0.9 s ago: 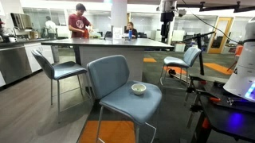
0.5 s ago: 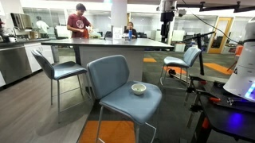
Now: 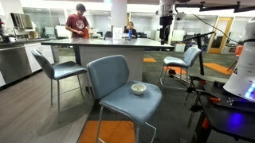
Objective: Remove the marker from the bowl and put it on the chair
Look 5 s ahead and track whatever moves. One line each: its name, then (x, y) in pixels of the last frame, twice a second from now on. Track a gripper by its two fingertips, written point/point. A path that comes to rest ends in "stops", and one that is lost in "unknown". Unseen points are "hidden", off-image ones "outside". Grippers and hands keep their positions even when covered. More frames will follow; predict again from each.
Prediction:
green and white marker: (138, 90) (138, 90) (138, 90) (138, 90) (138, 90) (138, 90) (138, 90) (138, 90) (137, 88) (133, 84) (129, 89)
gripper: (166, 41)/(162, 44) (163, 57)/(155, 61) (151, 70)/(142, 71) (147, 79)/(137, 79) (145, 83)/(136, 82) (143, 87)/(134, 86) (141, 89)/(134, 88) (139, 91)/(136, 91) (138, 90)/(136, 90) (133, 85)/(132, 85) (128, 89)/(126, 89)

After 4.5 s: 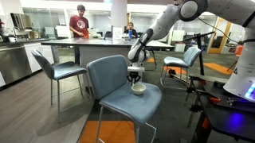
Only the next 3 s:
green and white marker: (133, 83) (129, 89) (125, 94) (121, 98) stops
gripper: (134, 86)/(132, 86) (129, 89)/(127, 89) (126, 96)/(124, 96) (123, 98)/(121, 98) (125, 96)/(120, 95) (127, 92)/(118, 92) (126, 81)/(116, 83)

